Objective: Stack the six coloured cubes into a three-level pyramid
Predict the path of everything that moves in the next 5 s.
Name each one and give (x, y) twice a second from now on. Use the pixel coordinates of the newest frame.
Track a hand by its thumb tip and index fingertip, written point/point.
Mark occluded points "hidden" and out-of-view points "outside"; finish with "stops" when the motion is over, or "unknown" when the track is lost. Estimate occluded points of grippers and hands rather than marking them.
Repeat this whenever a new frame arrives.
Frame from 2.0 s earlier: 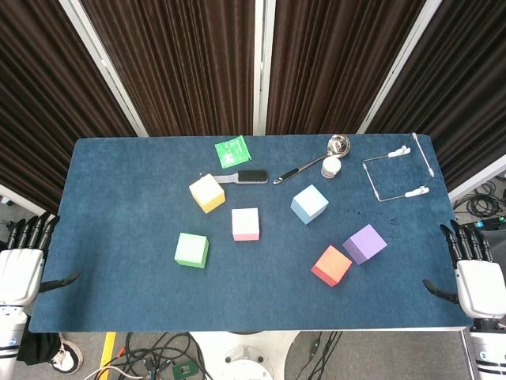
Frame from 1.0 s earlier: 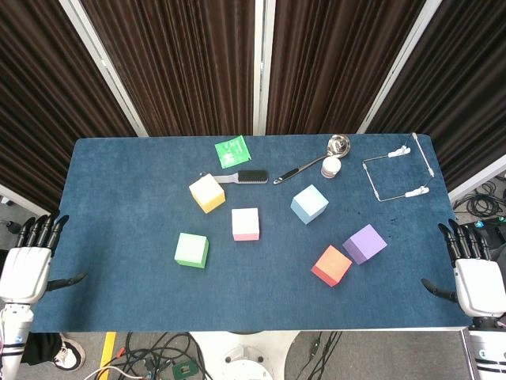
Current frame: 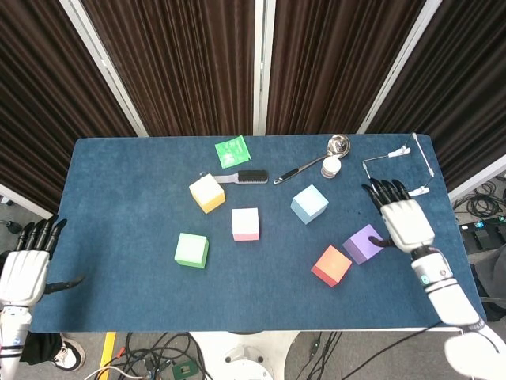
light blue cube: (309, 204) (309, 204) (309, 204) (308, 204) (306, 205) (304, 208) (303, 212) (286, 220) (278, 219) (273, 221) (272, 221)
left robot hand: (84, 276)/(66, 219) (80, 276)/(61, 218) (79, 273)/(60, 217) (78, 273)/(58, 218) (78, 273)/(58, 218) (78, 272)/(59, 217) (79, 272)/(60, 216) (75, 276)/(56, 218) (72, 276)/(52, 219) stops
right robot hand: (369, 237)/(363, 185) (343, 216)/(323, 173) (326, 216)/(302, 175) (316, 216)/(292, 178) (311, 216)/(287, 180) (309, 218)/(289, 178) (307, 224)/(290, 180) (287, 233)/(274, 188) (279, 233)/(263, 188) (275, 235)/(258, 190) (274, 234)/(256, 190)

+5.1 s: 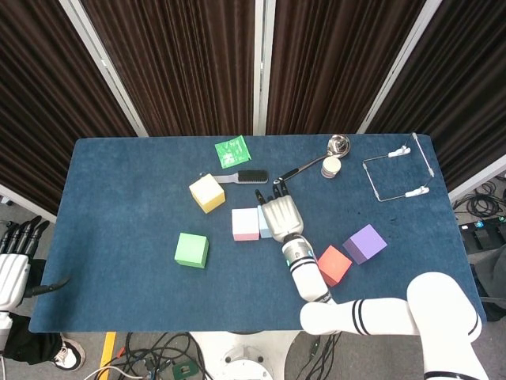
left robot hand: (69, 278)/(49, 221) (69, 278)/(48, 222) (69, 279)/(49, 222) (69, 279)/(49, 222) (68, 280)/(49, 222) (68, 279)/(52, 222) (68, 278)/(55, 222) (66, 280)/(59, 224) (84, 285)/(79, 227) (116, 279)/(120, 221) (145, 239)/(146, 182)
right robot hand: (274, 234)/(256, 190) (274, 235)/(256, 192) (274, 236)/(255, 192) (276, 236)/(257, 191) (295, 225)/(281, 174) (303, 229)/(294, 181) (289, 233)/(278, 186) (287, 231)/(274, 184) (293, 226)/(284, 179) (326, 208)/(324, 152) (369, 199)/(382, 138)

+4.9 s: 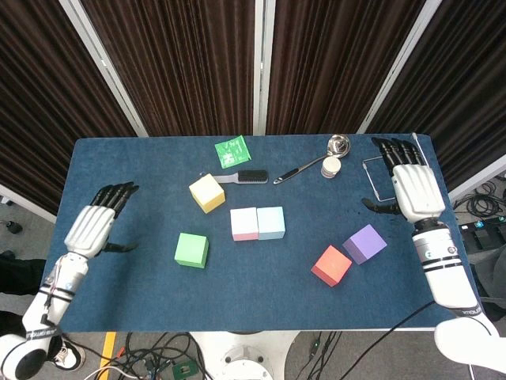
yellow cube: (207, 193) (207, 193) (207, 193) (207, 193) (204, 196) (196, 201) (191, 219) (195, 220) (198, 228) (200, 236) (196, 237)
green cube: (192, 250) (192, 250) (192, 250) (192, 250) (192, 250) (192, 250) (189, 252) (190, 252) (190, 259) (191, 268) (191, 263)
left robot hand: (138, 245)/(139, 186) (176, 219)/(174, 166) (204, 211)/(197, 161) (212, 205)/(201, 159) (210, 204)/(199, 160) (200, 211)/(193, 164) (196, 231)/(195, 182) (200, 231)/(199, 184) (205, 239)/(205, 191) (205, 246)/(206, 196) (201, 246)/(200, 195)
right robot hand: (362, 199)/(372, 139) (398, 196)/(422, 135) (408, 199)/(434, 140) (407, 201)/(431, 142) (404, 203)/(424, 144) (403, 203)/(424, 143) (403, 202)/(423, 143) (401, 203)/(420, 145) (401, 201)/(420, 144) (396, 202)/(415, 145) (394, 203)/(412, 146)

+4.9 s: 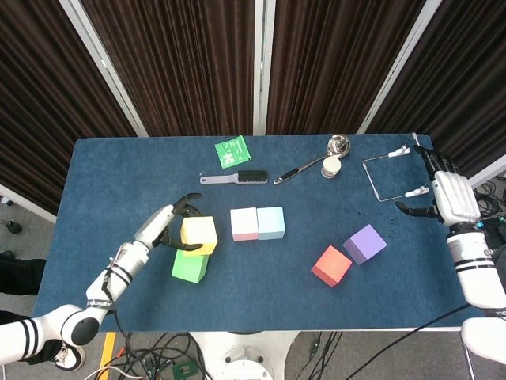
yellow cube: (198, 236) (189, 240) (179, 227) (192, 216) (205, 222) (206, 226) (203, 226) (204, 227) (205, 228) (215, 226) (219, 228)
left robot hand: (203, 245)/(202, 195) (192, 249)/(190, 197) (183, 236)/(176, 183) (197, 224)/(184, 176) (210, 231)/(202, 186) (210, 237)/(208, 193) (204, 237)/(210, 196) (208, 239)/(216, 197) (211, 240)/(220, 195) (220, 238)/(232, 194) (224, 239)/(235, 195)
right robot hand: (395, 203)/(414, 146) (391, 204)/(408, 147) (389, 205)/(405, 148) (395, 207)/(412, 151) (399, 209)/(417, 154) (397, 210)/(415, 155) (396, 210)/(412, 155) (398, 213)/(413, 158) (398, 214)/(414, 160) stops

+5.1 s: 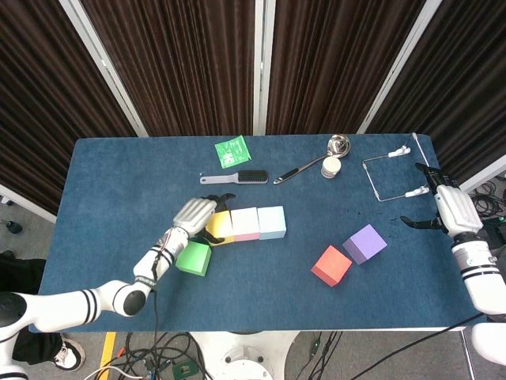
left robot hand: (225, 239)/(236, 196) (225, 239)/(235, 196) (225, 239)/(236, 196) (225, 239)/(236, 197) (224, 240)/(235, 197) (208, 241)/(219, 194) (174, 238)/(181, 187) (138, 245)/(139, 190) (117, 251)/(111, 196) (110, 256)/(104, 202) (110, 261)/(103, 208)
right robot hand: (400, 217)/(415, 163) (400, 217)/(415, 164) (401, 217)/(416, 165) (402, 217)/(417, 165) (403, 218)/(417, 165) (395, 216)/(408, 163) (376, 212)/(385, 160) (340, 215)/(341, 165) (303, 227)/(291, 179) (286, 234)/(266, 190) (280, 234)/(260, 194)

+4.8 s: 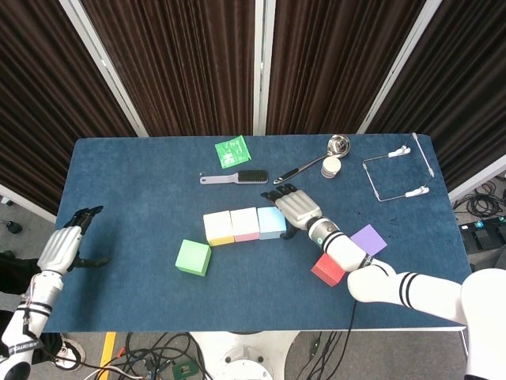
left robot hand: (110, 260)/(103, 207) (111, 262)/(104, 210) (111, 261)/(103, 210) (111, 261)/(103, 210) (111, 261)/(103, 210) (111, 261)/(102, 211) (115, 263)/(108, 211) (135, 269)/(135, 215) (167, 276)/(175, 223) (176, 277)/(186, 225) (184, 274)/(193, 223)
right robot hand: (281, 236)/(261, 194) (279, 232)/(259, 193) (280, 229)/(259, 190) (278, 229)/(256, 192) (277, 230)/(254, 194) (277, 232)/(252, 195) (286, 226)/(262, 183) (316, 210)/(302, 160) (354, 211)/(350, 156) (358, 214)/(355, 162) (360, 217)/(357, 164)

